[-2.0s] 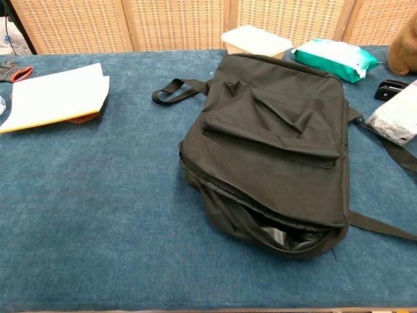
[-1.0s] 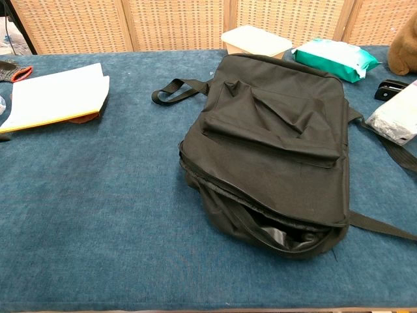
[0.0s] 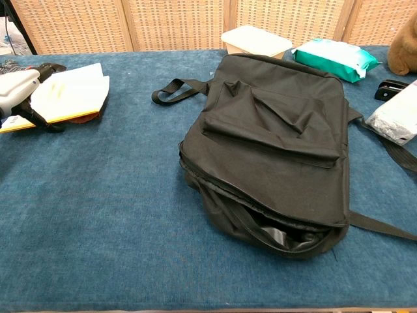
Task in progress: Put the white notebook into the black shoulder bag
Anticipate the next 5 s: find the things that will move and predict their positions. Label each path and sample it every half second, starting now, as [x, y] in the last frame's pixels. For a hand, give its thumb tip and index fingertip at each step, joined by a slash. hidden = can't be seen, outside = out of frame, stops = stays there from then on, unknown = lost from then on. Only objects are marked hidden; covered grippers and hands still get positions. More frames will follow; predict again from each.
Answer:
white notebook with yellow spine: [57, 96] [57, 93] [55, 88] [55, 61] [62, 21] [60, 5] [50, 4] [42, 5] [38, 6] [38, 6] [53, 11]
left robot hand: [65, 129]/[66, 68] [55, 118]/[61, 95] [46, 106]/[46, 96] [44, 70]/[38, 63] [46, 29]/[40, 21] [41, 8]/[35, 0] [26, 6]/[20, 0] [17, 7]/[12, 0] [13, 7]/[8, 0] [11, 8]/[7, 0] [25, 16]/[20, 5]
right robot hand: outside outside outside outside [401, 175]/[343, 103] [334, 205]/[281, 134] [273, 213]/[235, 147] [242, 216]/[216, 160] [236, 211]/[219, 164] [243, 169]/[231, 152] [263, 110]/[244, 112]

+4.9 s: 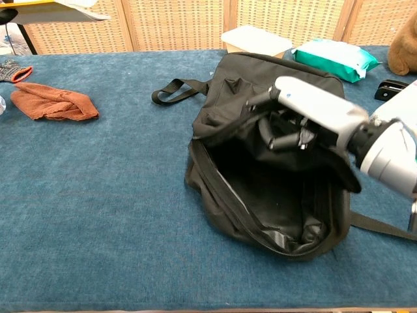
white notebook with yellow spine: [46, 7] [81, 27] [138, 64] [188, 127] [251, 171] [276, 188] [287, 190] [283, 185] [275, 174] [259, 158] [261, 147]
black backpack: [273, 153] [276, 151] [277, 146] [277, 143] [277, 141] [278, 138] [280, 136] [282, 136] [283, 135] [284, 132] [283, 130]
left robot hand: [18, 12]/[13, 0] [55, 33]/[49, 27] [81, 72]/[78, 61] [119, 123]/[123, 110] [171, 158]/[175, 150] [205, 178]/[209, 170] [230, 182]/[235, 176] [236, 176]/[240, 169] [233, 165]/[237, 158] [223, 150]/[226, 143] [226, 137]/[230, 132]
right robot hand: [262, 121]/[242, 124] [267, 65]/[251, 64] [268, 44]/[251, 44] [261, 37]/[245, 39] [258, 31]/[242, 33] [264, 21]/[247, 22] [271, 18]/[252, 18] [274, 26]/[253, 25] [274, 23]/[250, 21] [276, 18]/[251, 16] [278, 14]/[255, 12]

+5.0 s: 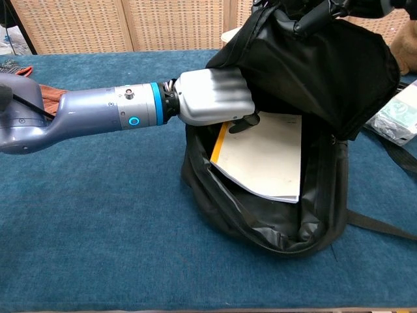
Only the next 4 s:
white notebook with yellow spine: [261, 147] [261, 156] stops
black backpack: [283, 130] [281, 132] [275, 144] [270, 152] stops
left robot hand: [226, 137]/[230, 132] [220, 138]/[270, 123] [207, 140]/[258, 103] [165, 70]/[173, 12] [100, 8]/[104, 0] [70, 33]/[72, 0] outside outside outside
right robot hand: [278, 14]/[255, 12] [280, 18]/[258, 14] [276, 45]/[257, 41] [265, 68]/[251, 64] [233, 108]/[214, 98] [284, 151]/[230, 76] [386, 119]/[338, 49] outside outside

